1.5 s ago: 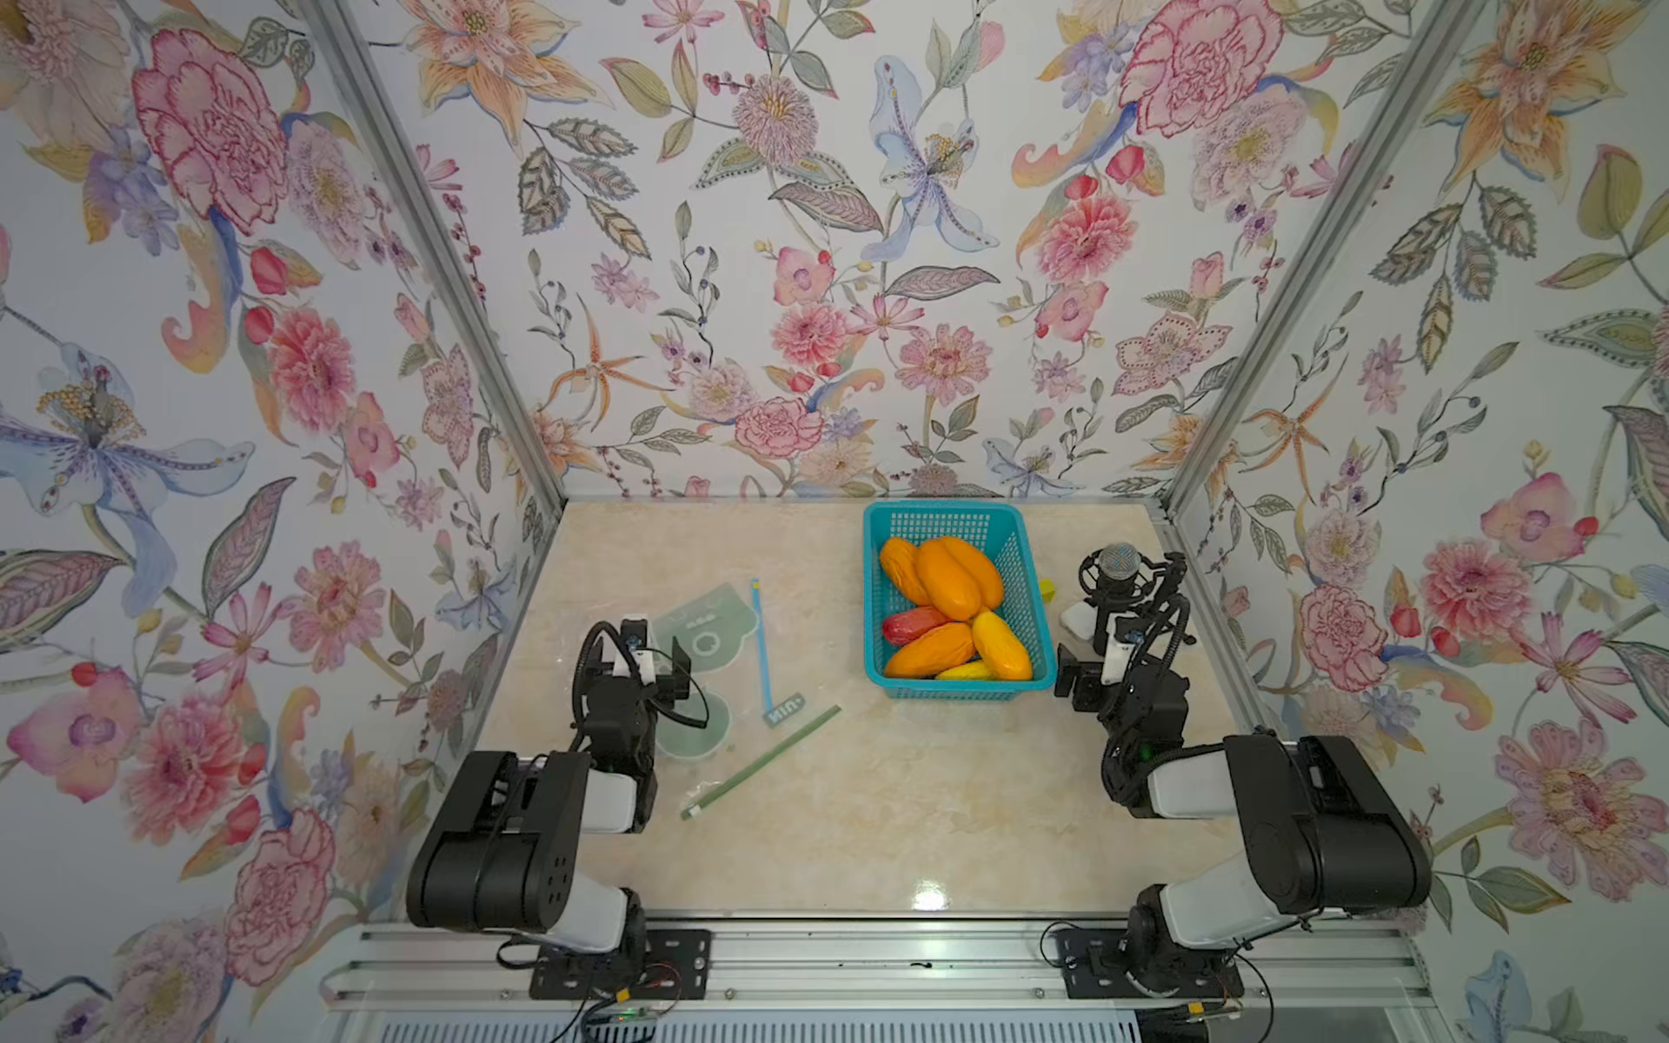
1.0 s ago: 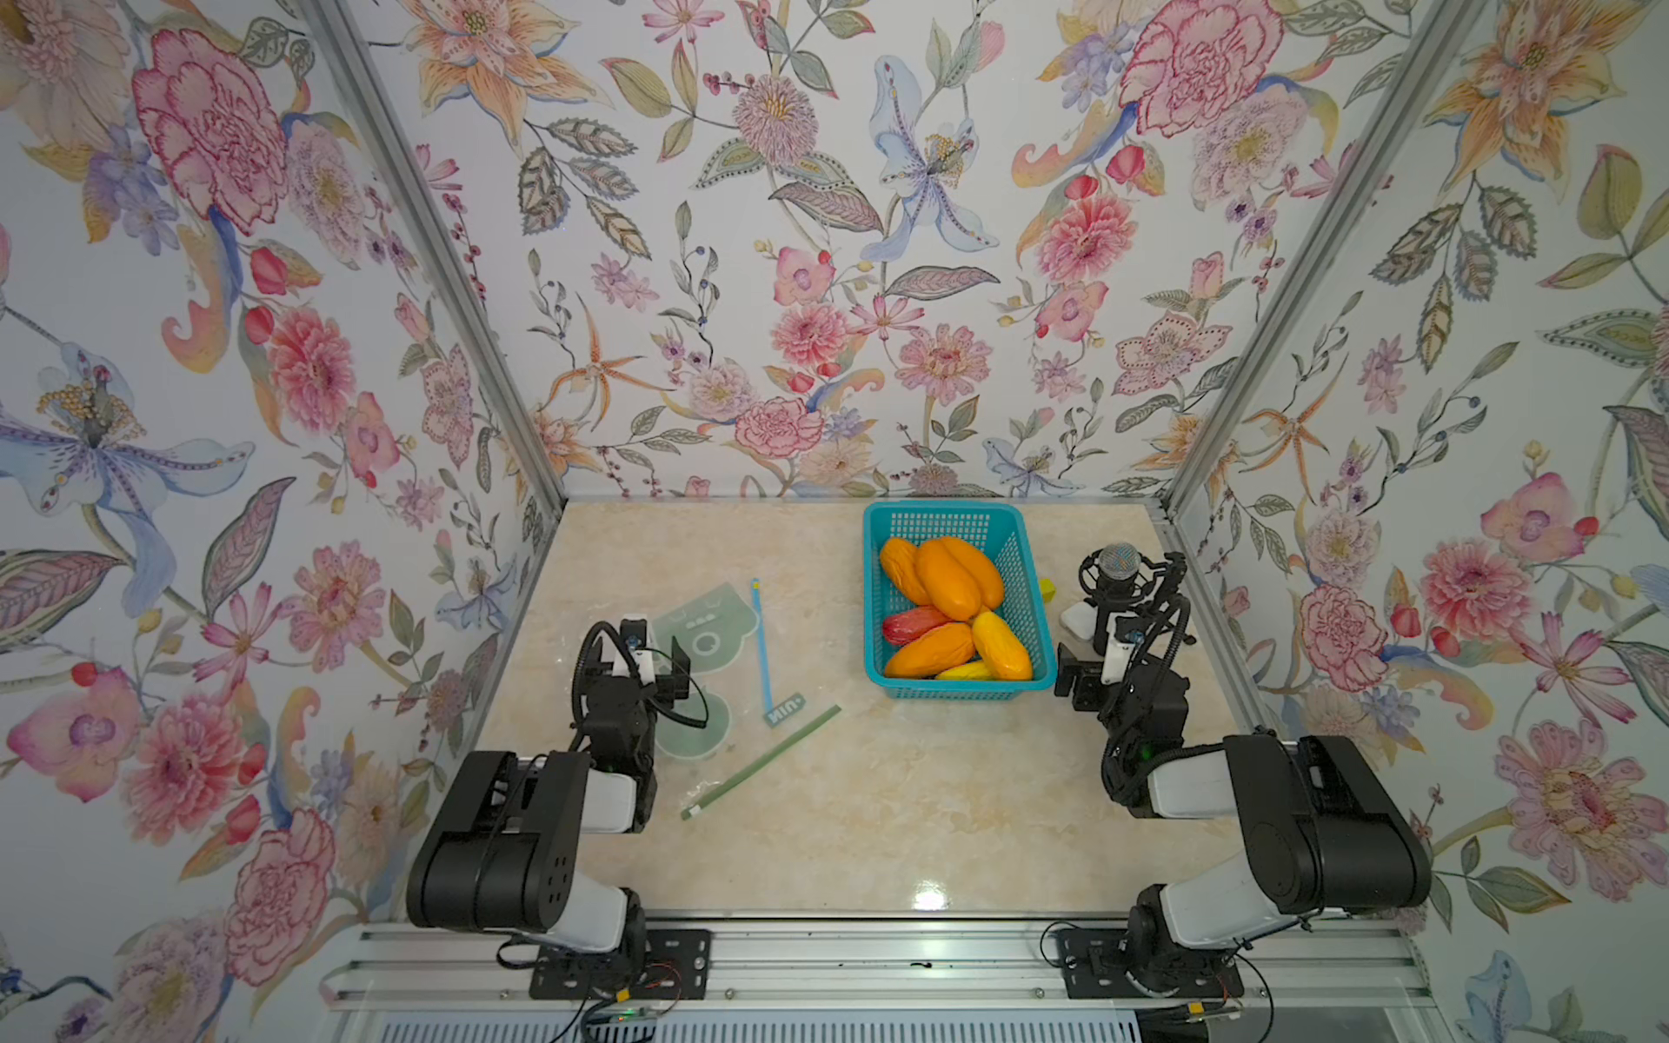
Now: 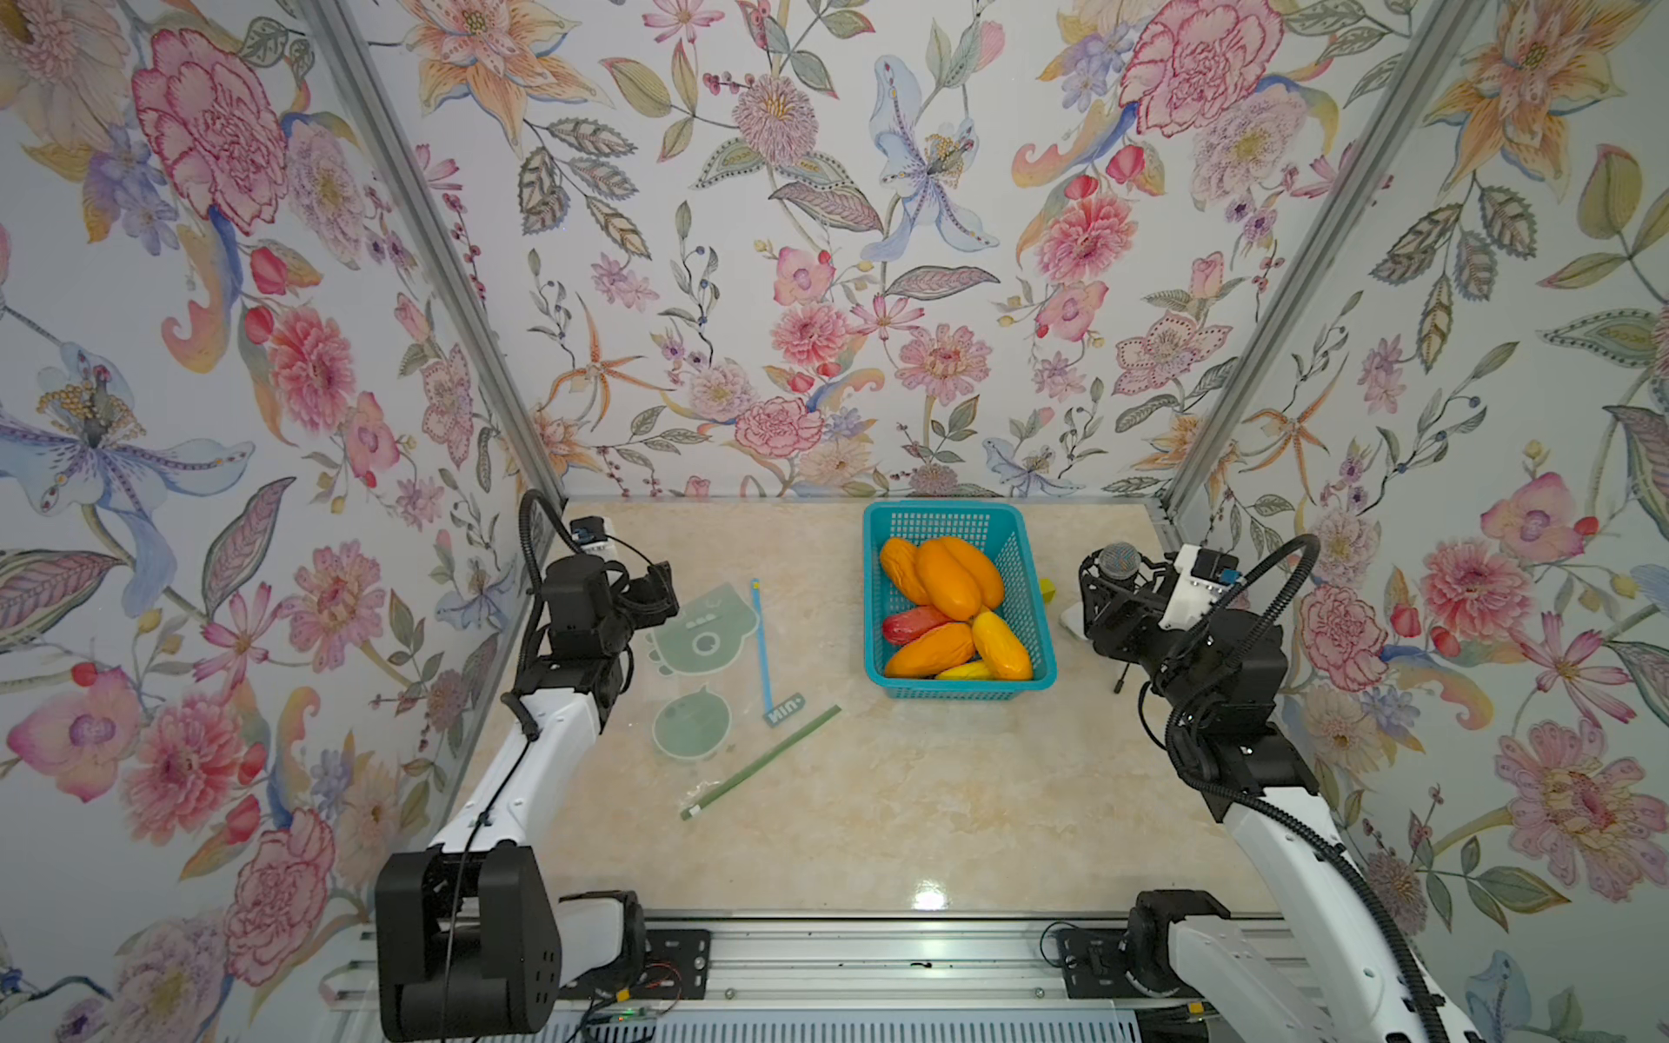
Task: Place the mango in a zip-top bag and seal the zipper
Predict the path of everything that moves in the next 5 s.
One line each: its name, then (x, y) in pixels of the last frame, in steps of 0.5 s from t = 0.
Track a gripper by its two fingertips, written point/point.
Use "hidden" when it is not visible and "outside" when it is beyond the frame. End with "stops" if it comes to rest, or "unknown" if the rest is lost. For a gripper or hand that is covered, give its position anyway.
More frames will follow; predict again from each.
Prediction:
clear zip-top bag with green zipper: (709, 694) (709, 694) (709, 694) (709, 694) (709, 691) (713, 689) (738, 680) (770, 668) stops
robot's left gripper: (613, 577)/(666, 566) (729, 686)/(778, 692) (762, 726)/(796, 747) (770, 729)/(796, 748) (785, 740)/(790, 744) (792, 736)/(793, 736) (810, 675)/(811, 676) (815, 637)/(816, 637) stops
robot's right gripper: (1088, 579)/(1137, 593) (968, 653)/(1013, 650) (969, 661)/(1014, 659) (971, 663)/(1016, 662) (978, 657)/(1022, 657) (977, 660)/(1020, 660) (937, 681)/(978, 679) (859, 705)/(894, 701) (820, 701)/(846, 696) (820, 692)/(833, 690) (826, 685)/(828, 685)

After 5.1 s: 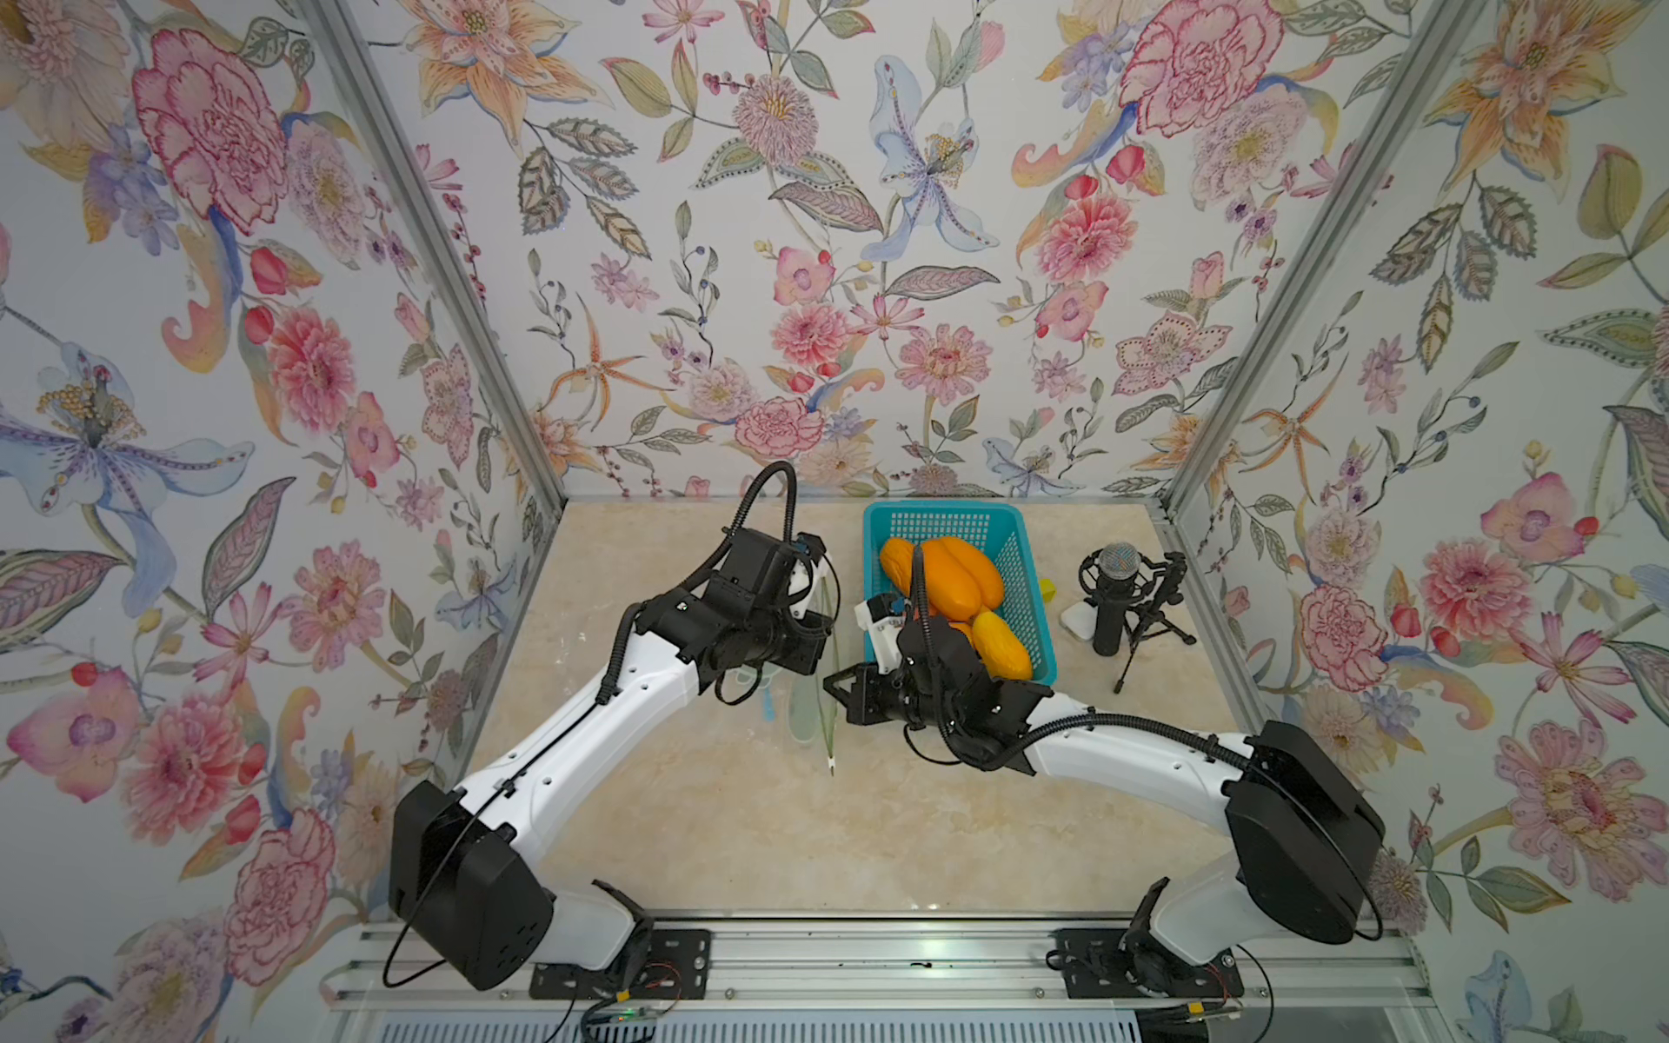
robot's left gripper: (819, 636)/(820, 636) (801, 648)/(832, 657) (806, 652)/(832, 659) (811, 654)/(824, 658) (794, 657)/(818, 663) (793, 662)/(795, 662) stops
robot's right gripper: (826, 683)/(827, 683) (825, 682)/(826, 682) (816, 688)/(817, 688) (820, 683)/(821, 683) (833, 670)/(834, 670) (843, 667)/(844, 666) (871, 667)/(872, 667) (872, 656)/(896, 660) (858, 663)/(885, 663) (913, 596)/(948, 600) (956, 624)/(1007, 621)

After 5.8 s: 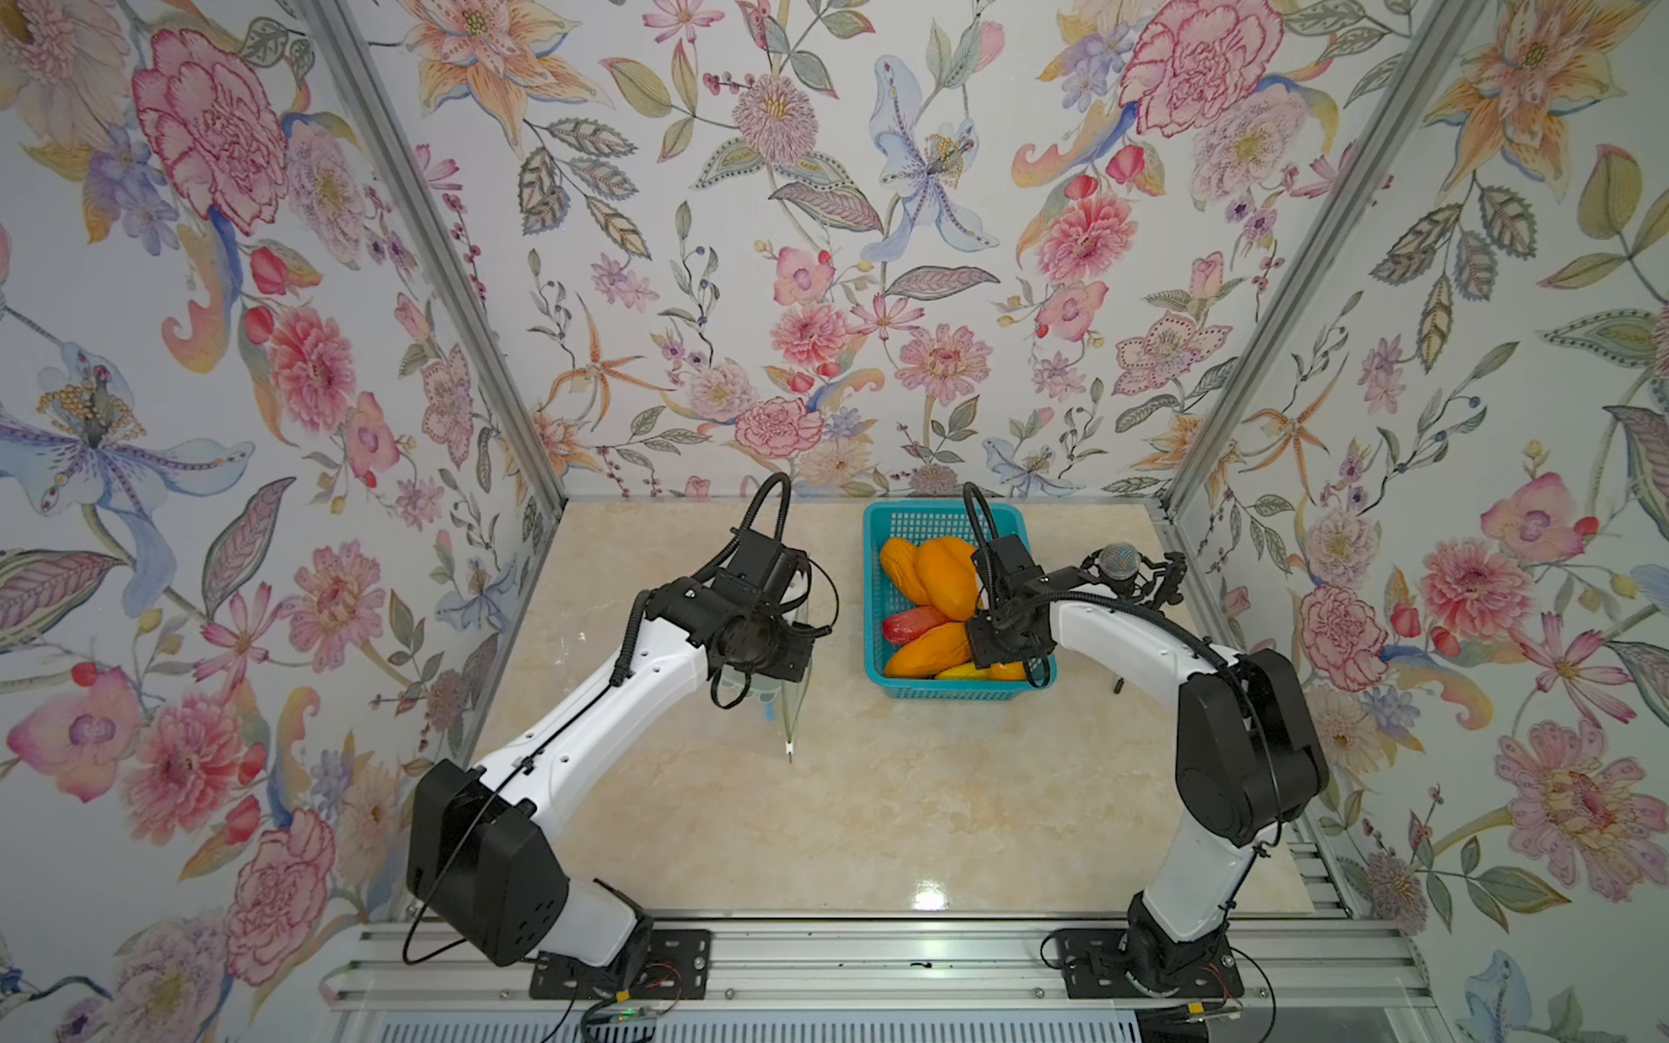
yellow mango: (1001, 647) (971, 651) (903, 672) (835, 693) (819, 699) (824, 695) (833, 683) (841, 671) (868, 650) (913, 621) (966, 619)
robot's right gripper: (977, 653)/(1015, 646) (947, 622)/(975, 619) (866, 650)/(881, 653) (809, 683)/(819, 690) (795, 702)/(806, 712) (818, 682)/(831, 697) (821, 673)/(835, 688) (829, 657)/(845, 670) (827, 653)/(847, 660) (867, 617)/(889, 625) (959, 611)/(983, 623)

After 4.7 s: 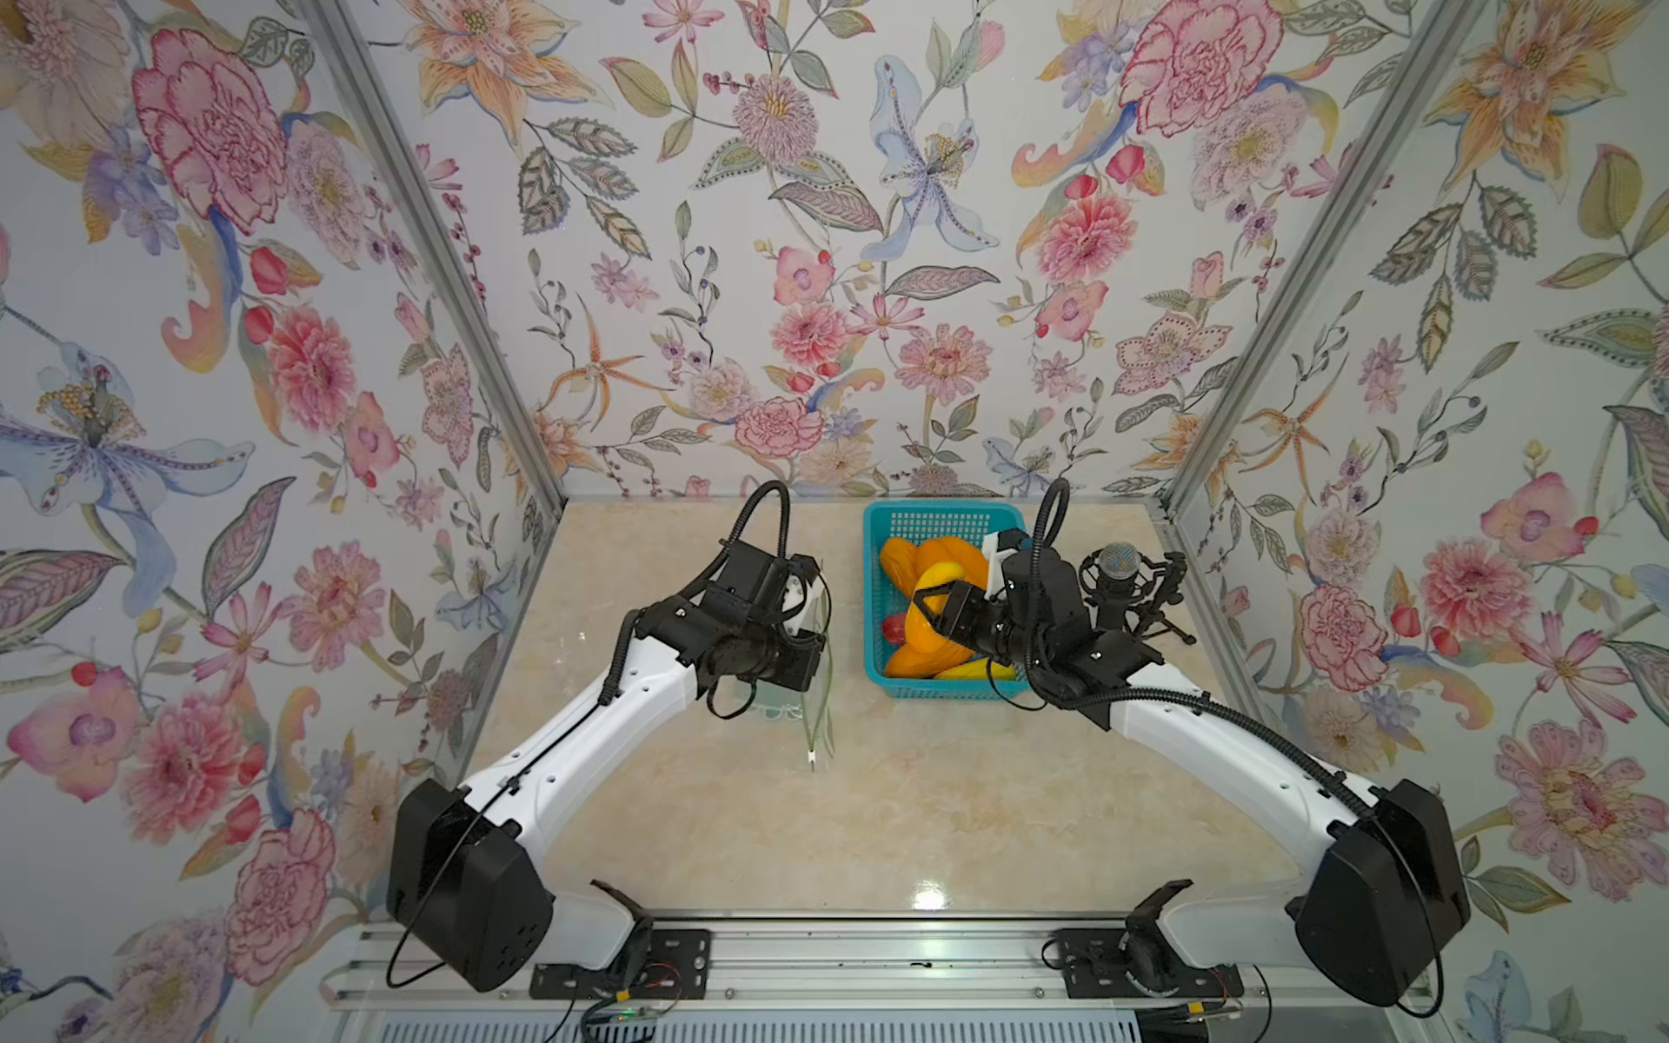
clear zip-top bag with green zipper: (782, 670) (782, 670) (782, 670) (785, 664) (790, 657) (813, 637) (792, 638) (779, 678) stops
yellow mango: (934, 608) (974, 630) (983, 654) hidden hidden hidden hidden (988, 660) stops
robot's left gripper: (816, 662)/(818, 662) (816, 659)/(817, 659) (816, 658)/(818, 658) (817, 655)/(819, 655) (812, 647)/(813, 647) (758, 588)/(760, 589) (761, 565)/(762, 566) (756, 642)/(758, 642) (767, 642)/(768, 642) stops
robot's right gripper: (918, 599)/(940, 610) (956, 629)/(984, 642) (911, 633)/(945, 641) (827, 669)/(849, 668) (833, 647)/(834, 647) (881, 631)/(882, 631) (842, 643)/(843, 643) (817, 669)/(841, 675) (825, 658)/(827, 658) (801, 679)/(801, 679) (922, 599)/(958, 609)

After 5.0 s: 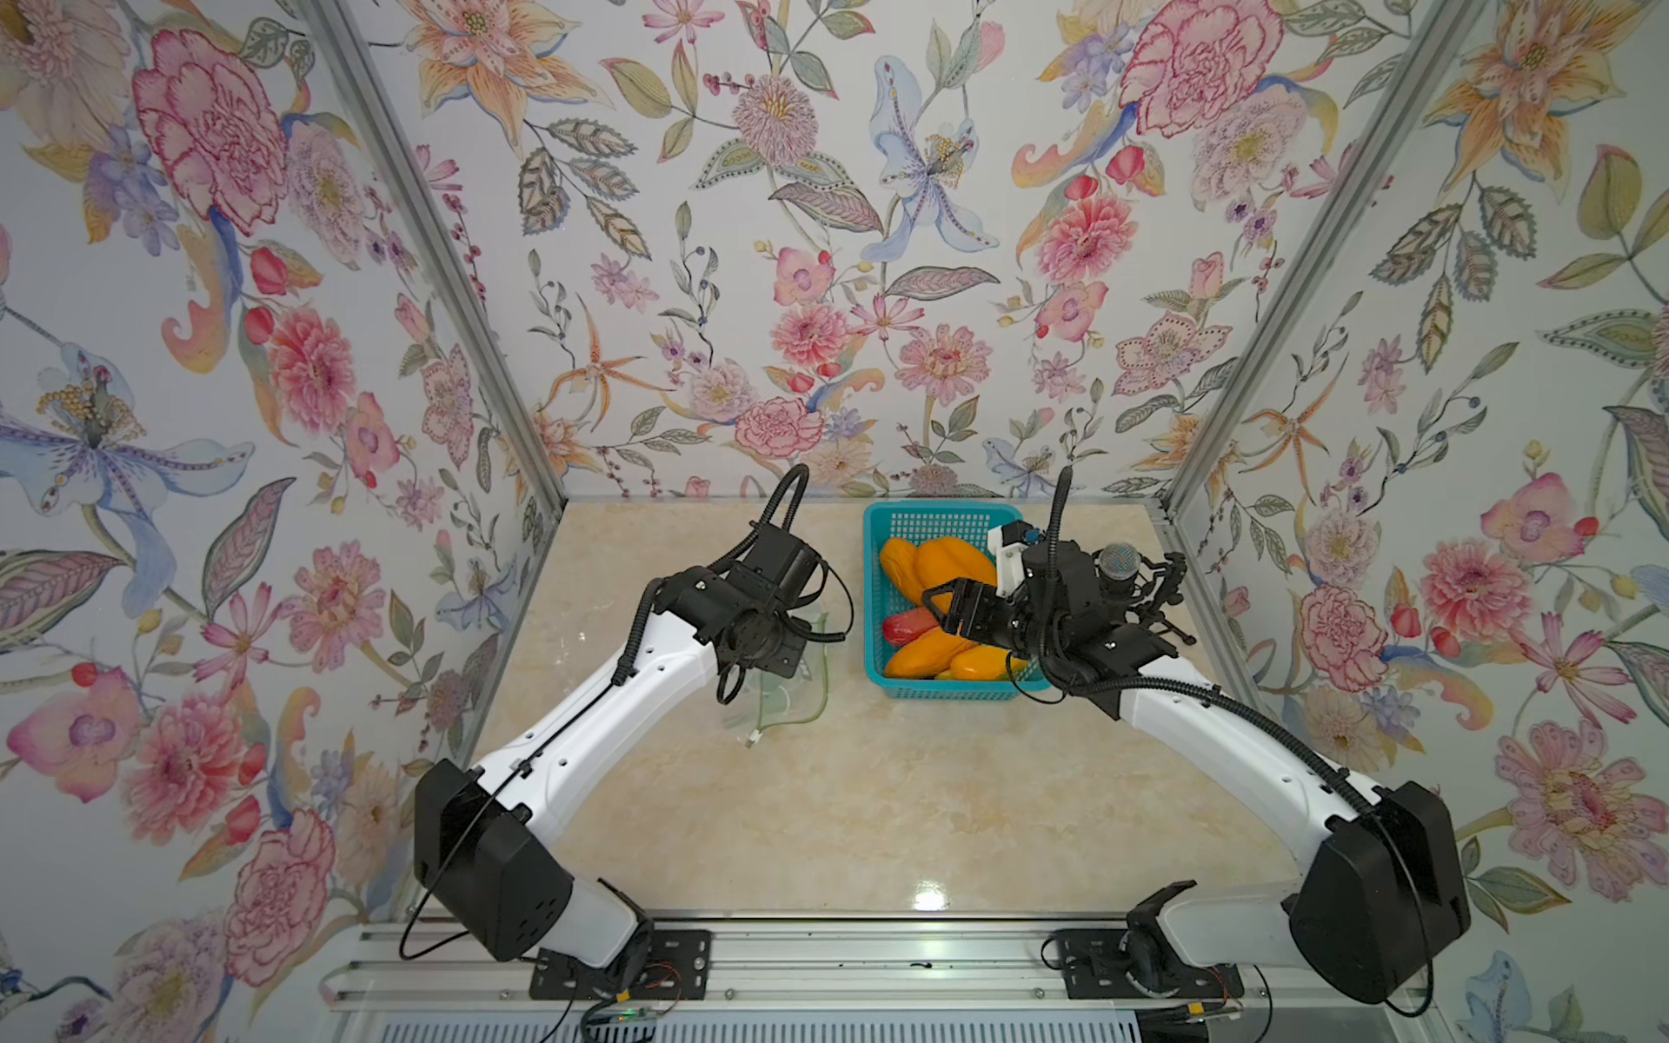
orange mango: (947, 581) (946, 581) (942, 578) (931, 574) (898, 612) (854, 683) (833, 678) (825, 648) (810, 643) (792, 651) (782, 653)
robot's left gripper: (772, 641)/(773, 641) (773, 640)/(774, 640) (774, 639)/(775, 640) (776, 640)/(777, 641) (776, 640)/(778, 641) (780, 636)/(781, 636) (796, 634)/(797, 635) (801, 631)/(803, 631) (792, 619)/(793, 619) (771, 584)/(772, 584) (770, 607)/(772, 608)
robot's right gripper: (922, 599)/(958, 609) (939, 585)/(989, 583) (927, 603)/(972, 596) (922, 599)/(962, 590) (904, 612)/(945, 600) (845, 732)/(876, 723) (805, 699)/(831, 712) (802, 648)/(824, 676) (817, 633)/(837, 661) (943, 591)/(988, 608) (956, 599)/(1009, 601)

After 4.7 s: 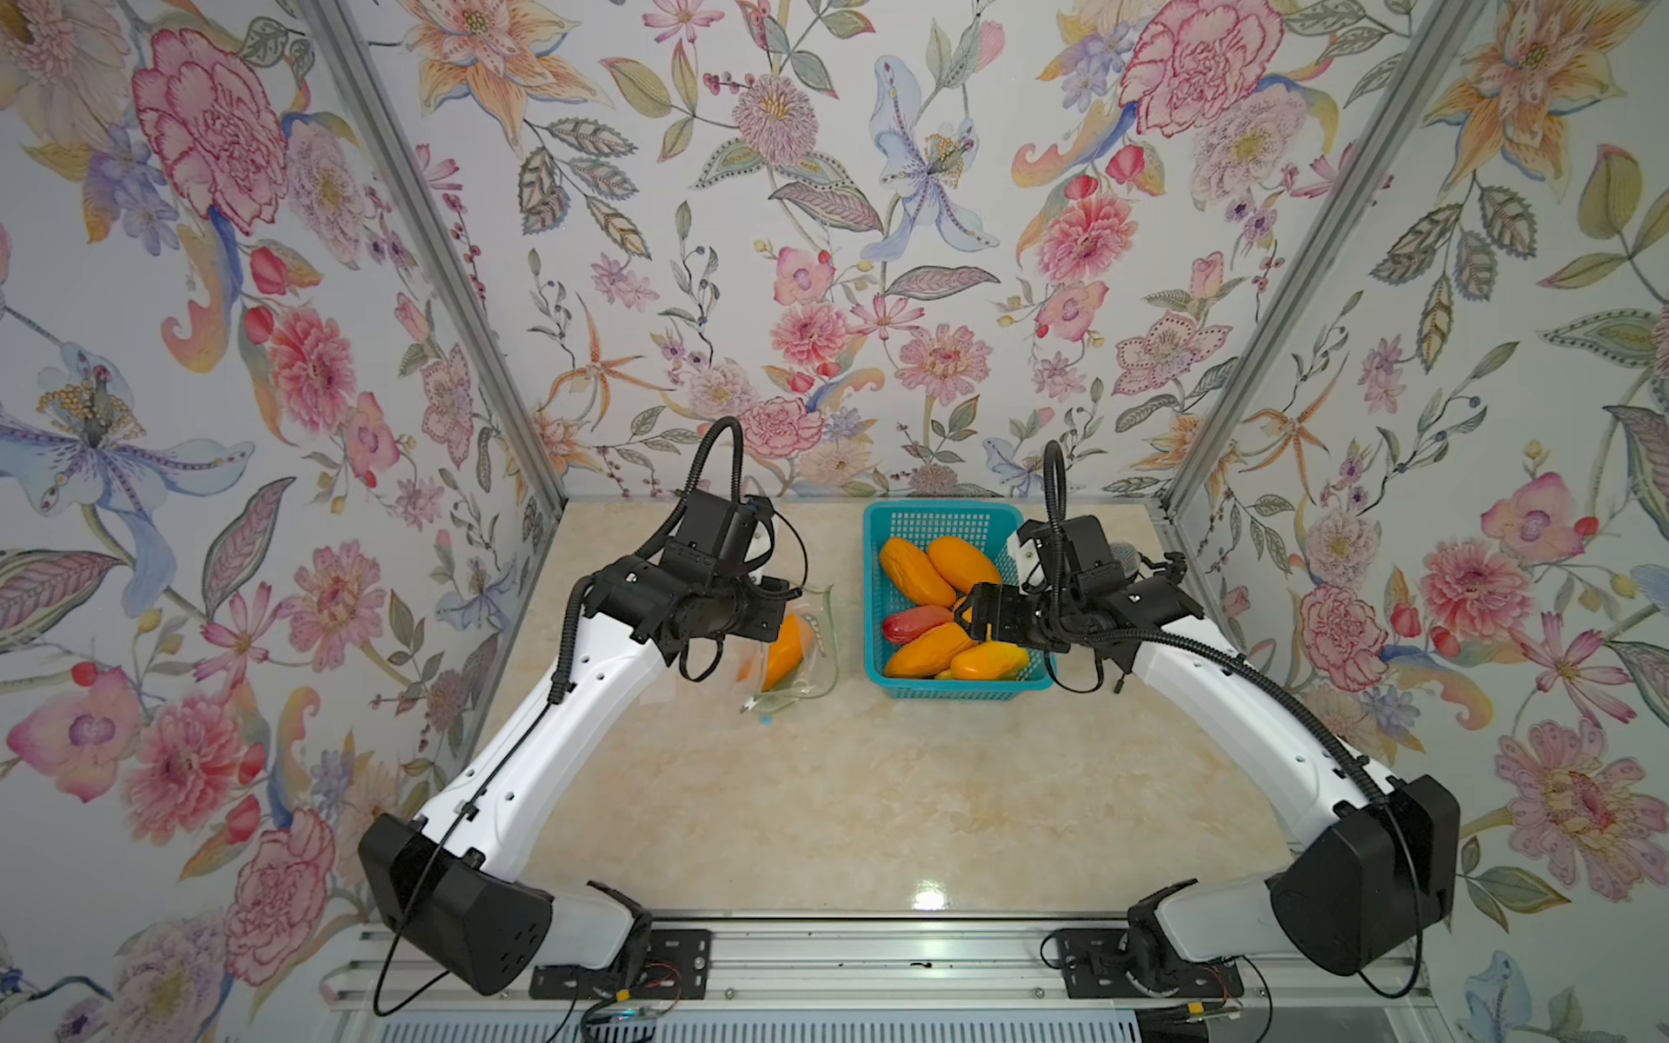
robot's right gripper: (958, 616)/(1012, 625) (950, 599)/(1003, 599) (980, 651)/(1034, 636) (978, 674)/(1031, 649) (974, 680)/(1023, 655) (955, 659)/(998, 639) (925, 616)/(964, 601) (822, 638)/(859, 623) (941, 622)/(1002, 604) (965, 681)/(1019, 652) (964, 682)/(1004, 659)

